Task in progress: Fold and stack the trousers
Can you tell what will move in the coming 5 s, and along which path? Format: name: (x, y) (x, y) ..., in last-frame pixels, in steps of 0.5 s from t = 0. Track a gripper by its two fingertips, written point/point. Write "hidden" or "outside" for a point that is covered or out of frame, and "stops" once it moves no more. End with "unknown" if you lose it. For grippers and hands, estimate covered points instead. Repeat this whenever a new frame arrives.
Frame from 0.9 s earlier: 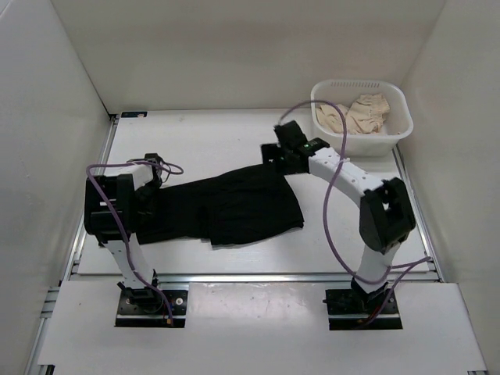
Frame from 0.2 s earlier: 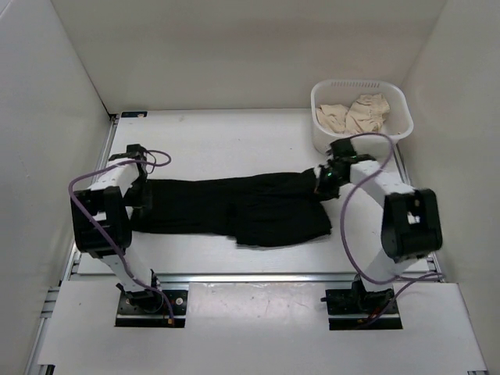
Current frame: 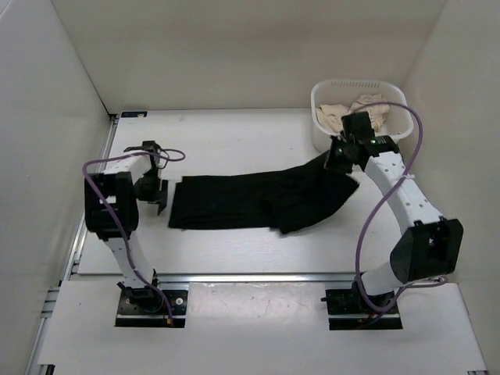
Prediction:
black trousers: (267, 198) (247, 205) (251, 207) (256, 206) (257, 202) (252, 200) (249, 201) (248, 200) (247, 195) stops
robot's left gripper: (136, 212)/(158, 214) (196, 200)/(211, 201) (198, 204)/(214, 201) (206, 223)/(219, 222) (224, 196)/(224, 196) (216, 187)/(216, 187) (164, 168)/(184, 170) (212, 162)/(233, 167) (212, 167)/(212, 167) (190, 158)/(209, 160) (177, 183)/(200, 185)
robot's right gripper: (322, 171)/(322, 171) (235, 186)/(235, 186) (249, 185)/(249, 185) (264, 181)/(264, 181) (255, 178)/(255, 178) (219, 199)/(232, 195) (217, 185)/(239, 176) (276, 194)/(298, 199) (289, 217)/(289, 217) (277, 217)/(294, 224) (277, 168)/(296, 174)

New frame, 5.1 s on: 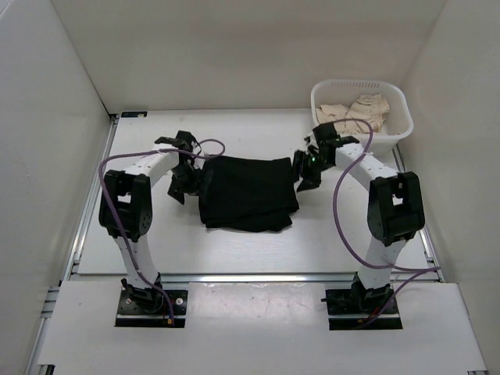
black trousers: (247, 192) (247, 194) (247, 194) (247, 195) (251, 201) (271, 210) (277, 213) (277, 213) (267, 204) (265, 199) (265, 199)
robot's left gripper: (185, 203)/(206, 205) (191, 213)/(206, 214) (192, 215)/(207, 216) (198, 216)/(203, 216) (202, 218)/(202, 218) (197, 225)/(207, 225) (201, 172)/(219, 172) (227, 179)/(236, 179) (219, 170)/(219, 170) (201, 163)/(219, 165) (153, 146)/(179, 148)
robot's right gripper: (286, 186)/(296, 190) (294, 217)/(294, 217) (290, 193)/(307, 197) (285, 209)/(285, 210) (290, 216)/(290, 216) (295, 224)/(314, 231) (309, 204)/(326, 208) (302, 208)/(310, 212) (294, 197)/(299, 201) (288, 179)/(306, 193) (338, 158)/(362, 172)

